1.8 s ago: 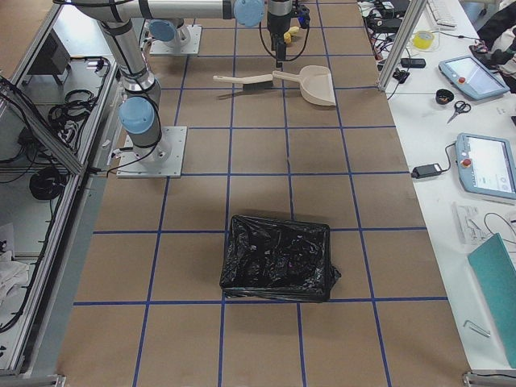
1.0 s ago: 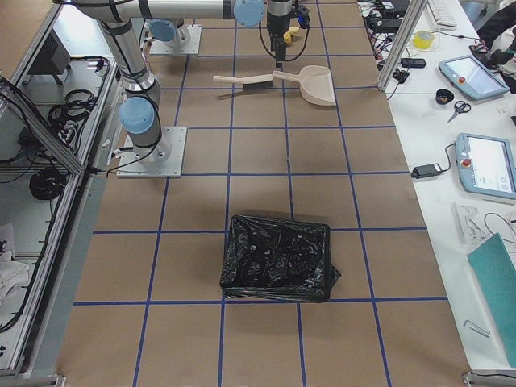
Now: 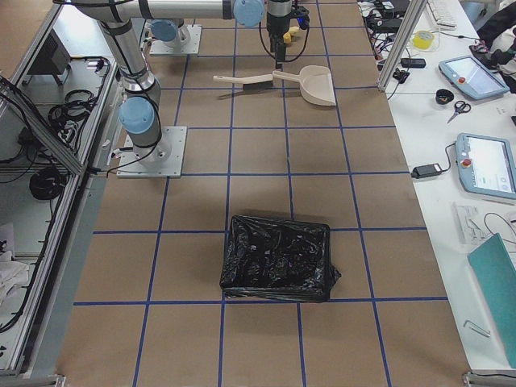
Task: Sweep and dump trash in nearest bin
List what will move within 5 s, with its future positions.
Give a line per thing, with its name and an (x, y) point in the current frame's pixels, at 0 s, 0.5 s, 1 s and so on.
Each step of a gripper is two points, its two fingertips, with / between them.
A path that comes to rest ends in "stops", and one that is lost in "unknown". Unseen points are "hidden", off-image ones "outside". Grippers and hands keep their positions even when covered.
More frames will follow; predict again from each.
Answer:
robot's left gripper: outside outside outside (306, 14)/(304, 24) (306, 31)/(305, 41) (303, 46)/(302, 56) (296, 62)/(295, 72) (289, 70)/(286, 81) (285, 72)/(282, 82) (283, 74)/(280, 83) (282, 76)/(280, 83)
robot's right gripper: (274, 53)/(278, 68) (274, 53)/(278, 68) (271, 55)/(275, 70) (261, 56)/(264, 72) (245, 57)/(247, 71) (235, 61)/(238, 74) (235, 67)/(237, 79) (232, 74)/(235, 84) (230, 78)/(231, 86) stops

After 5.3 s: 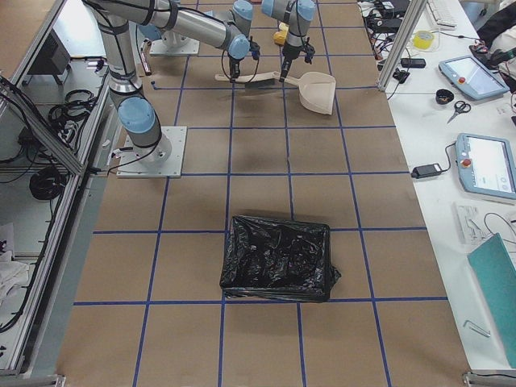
beige hand brush with black bristles: (248, 79) (250, 77) (252, 75) (257, 71) (266, 65) (273, 59) (273, 54) (273, 49) (273, 44) (273, 40) (278, 32)
beige dustpan: (312, 90) (324, 69) (336, 48) (335, 29) (319, 15) (305, 4) (297, 9) (289, 13) (285, 15) (281, 17) (280, 18)
round yellow-brown food scrap: (282, 38) (282, 38) (282, 38) (282, 38) (282, 38) (282, 38) (282, 38) (282, 38) (282, 37) (281, 35) (280, 28)
robot's left gripper: (281, 78)/(280, 83) (291, 68)/(290, 72) (312, 33)/(311, 36) (313, 3)/(311, 6) outside outside outside outside outside stops
robot's right gripper: (231, 79)/(232, 83) (233, 76)/(234, 80) (234, 76)/(235, 79) (239, 71)/(240, 75) (246, 67)/(247, 70) (257, 59)/(258, 62) (262, 47)/(262, 51) (258, 46)/(257, 49) (257, 42)/(257, 45) (257, 40)/(257, 43) (261, 31)/(261, 34)

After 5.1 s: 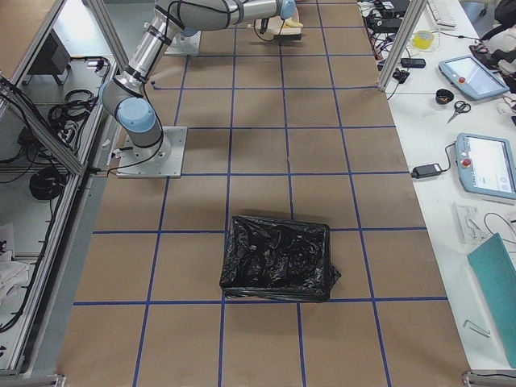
beige hand brush with black bristles: (278, 31) (278, 29) (279, 27) (278, 25) (277, 23) (276, 22) (278, 15) (281, 7) (285, 32) (276, 51) (265, 68)
beige dustpan: (280, 18) (279, 18) (279, 18) (279, 18) (279, 18) (278, 18) (279, 17) (281, 17) (291, 4) hidden hidden
pale curved bread piece: (293, 23) (292, 21) (291, 19) (290, 18) (289, 18) (288, 19) (289, 20) (289, 21) (300, 6) hidden hidden
robot's right gripper: (262, 31)/(261, 34) (262, 25)/(261, 29) (261, 18)/(260, 22) (261, 16)/(261, 20) (260, 10)/(259, 14) (257, 3)/(257, 7) outside (263, 7)/(262, 11) (268, 32)/(268, 36) (258, 62)/(257, 65) (245, 79)/(245, 82)

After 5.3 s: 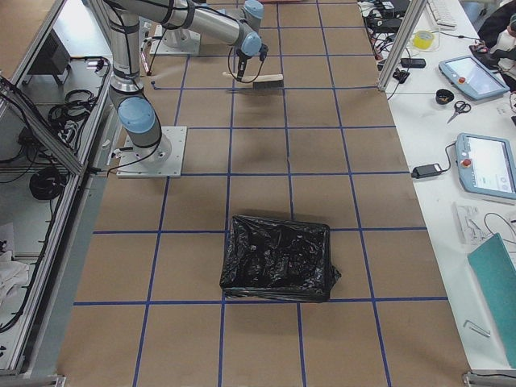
beige hand brush with black bristles: (257, 80) (248, 80) (246, 79) (245, 79) (243, 78) stops
beige dustpan: hidden hidden hidden hidden hidden hidden hidden hidden (318, 1) (324, 7) (323, 27)
robot's right gripper: (239, 78)/(239, 81) (230, 79)/(230, 82) (227, 75)/(227, 78) (227, 74)/(227, 77) (225, 76)/(226, 79) (224, 78)/(224, 81) (224, 74)/(224, 82) (226, 72)/(226, 81) (233, 60)/(233, 71) (247, 46)/(249, 59) (267, 54)/(270, 69)

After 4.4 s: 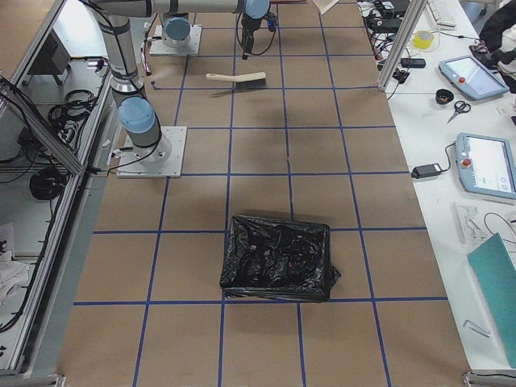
beige dustpan: (324, 2) (324, 21) (323, 41) (321, 60) (316, 75) (313, 83) (311, 84) stops
robot's left gripper: outside outside (298, 15)/(296, 19) (291, 44)/(290, 48) (287, 60)/(286, 63) (285, 67)/(284, 71) (284, 70)/(283, 73) (281, 71)/(280, 76) (281, 60)/(281, 70) (291, 31)/(291, 41) outside
robot's right gripper: (243, 48)/(244, 60) (262, 50)/(265, 64) (274, 65)/(275, 80) (271, 58)/(273, 74) (267, 49)/(270, 65) stops

